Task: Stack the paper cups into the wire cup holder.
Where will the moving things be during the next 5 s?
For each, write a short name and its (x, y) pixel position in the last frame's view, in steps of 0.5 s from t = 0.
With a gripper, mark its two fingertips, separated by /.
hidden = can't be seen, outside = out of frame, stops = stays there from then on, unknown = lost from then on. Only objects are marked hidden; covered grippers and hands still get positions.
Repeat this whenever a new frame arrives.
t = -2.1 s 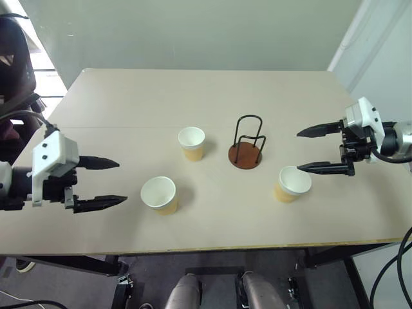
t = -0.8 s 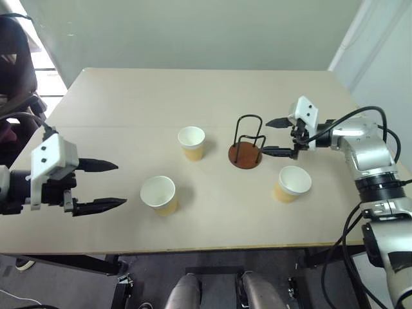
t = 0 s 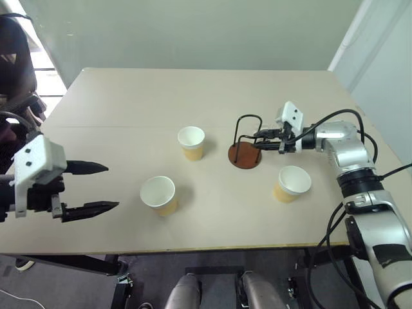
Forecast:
wire cup holder with wooden base: (247, 144) (240, 158) (222, 198) (224, 204) (223, 205) stops
yellow and white paper cup: (293, 184) (293, 184) hidden (290, 183) (290, 184) (290, 184) (289, 183) (286, 178) (275, 156) (263, 138) (237, 166)
left gripper: (109, 169)/(119, 203) (113, 168)/(122, 202) (122, 166)/(130, 200) (122, 167)/(129, 200) (123, 167)/(130, 200) (131, 158)/(136, 193) (145, 155)/(146, 198) (135, 155)/(137, 200) (129, 155)/(132, 199) (123, 156)/(128, 198) (125, 156)/(130, 199)
right gripper: (253, 135)/(252, 145) (245, 158)/(244, 164) (232, 200)/(232, 209) (231, 207)/(233, 220) (230, 201)/(240, 231) (273, 173)/(283, 207) (295, 170)/(300, 201) (285, 169)/(290, 197) (284, 154)/(281, 174) (281, 142)/(270, 155) (257, 167)/(249, 183)

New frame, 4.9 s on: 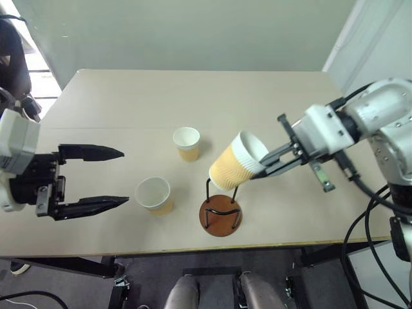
yellow and white paper cup: (238, 161) (233, 179) (226, 191) (218, 205) (218, 205) (218, 205) (219, 205) (221, 205) (225, 206) stops
yellow and white paper cup: (154, 196) (154, 196) (153, 196) (151, 196) (151, 196) (151, 196) (167, 172) (187, 142) (212, 168) (227, 187) (228, 195)
left gripper: (124, 155)/(129, 198) (125, 157)/(130, 200) (126, 164)/(130, 207) (127, 176)/(130, 218) (144, 185)/(143, 221) (152, 193)/(147, 228) (165, 175)/(165, 195) (180, 149)/(185, 158) (205, 174)/(208, 183) (221, 191)/(220, 201) (227, 191)/(215, 206)
right gripper: (259, 162)/(250, 178) (249, 182)/(244, 195) (244, 174)/(248, 197) (242, 154)/(260, 194) (323, 137)/(328, 170) (323, 139)/(327, 174) (325, 144)/(330, 181) (328, 149)/(334, 189) (336, 148)/(337, 191) (339, 149)/(338, 193) (339, 148)/(338, 192)

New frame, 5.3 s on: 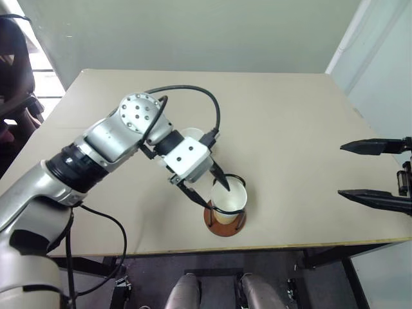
yellow and white paper cup: (191, 145) (194, 145) (196, 145) (215, 149) (234, 153) (241, 173) (235, 180) (232, 182) (229, 186) (226, 191) (223, 196)
left gripper: (230, 191)/(212, 209) (218, 161)/(203, 186) (203, 136)/(198, 162) (214, 148)/(212, 166) (226, 159)/(225, 171) (230, 185)/(229, 191) (226, 190)/(224, 195) (223, 192)/(221, 197) (191, 184)/(191, 196) (152, 172)/(154, 194) (113, 161)/(118, 192)
right gripper: (339, 147)/(337, 191) (338, 144)/(335, 187) (335, 140)/(333, 183) (341, 137)/(339, 182) (347, 134)/(345, 181) (353, 134)/(350, 181) (357, 135)/(351, 182) (356, 133)/(350, 179) (354, 132)/(349, 176) (351, 132)/(349, 173) (348, 132)/(348, 169)

